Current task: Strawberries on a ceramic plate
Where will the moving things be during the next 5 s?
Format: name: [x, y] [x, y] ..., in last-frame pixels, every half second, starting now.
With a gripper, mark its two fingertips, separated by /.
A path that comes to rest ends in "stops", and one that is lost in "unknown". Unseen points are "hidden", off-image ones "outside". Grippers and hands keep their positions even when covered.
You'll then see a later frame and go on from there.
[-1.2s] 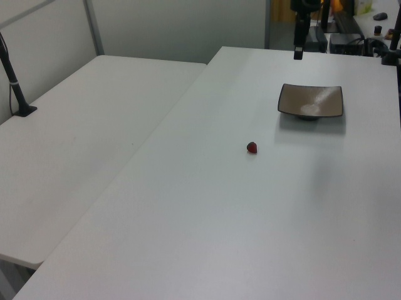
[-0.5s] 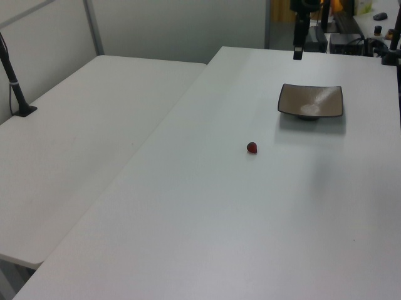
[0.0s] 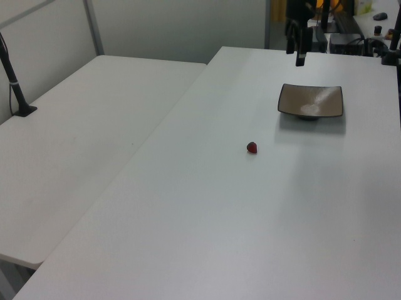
red strawberry: [252, 148] [252, 148] [252, 148] [252, 148] [252, 148] [252, 148] [251, 147] [249, 144] [251, 115] [277, 78] [297, 60]
gripper: [291, 54]/[300, 66] [271, 73]/[282, 86] [265, 91]/[275, 104] [262, 107]/[272, 120] [253, 122]/[263, 135] [250, 135]/[259, 148] [252, 145]/[258, 152] [251, 143]/[255, 149] [253, 115]/[257, 120] [283, 75]/[286, 80] [300, 59]/[303, 63]

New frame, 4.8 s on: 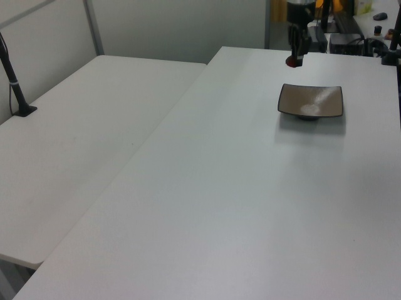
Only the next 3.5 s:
red strawberry: [291, 62] [307, 58] [301, 78] [301, 100] [303, 106] [308, 107] stops
gripper: [295, 62]/[298, 66] [310, 58]/[314, 61] [305, 78]/[309, 81] [304, 99]/[308, 102] [302, 101]/[310, 108] [306, 68]/[314, 77] [314, 39]/[313, 50] [302, 46]/[300, 59]

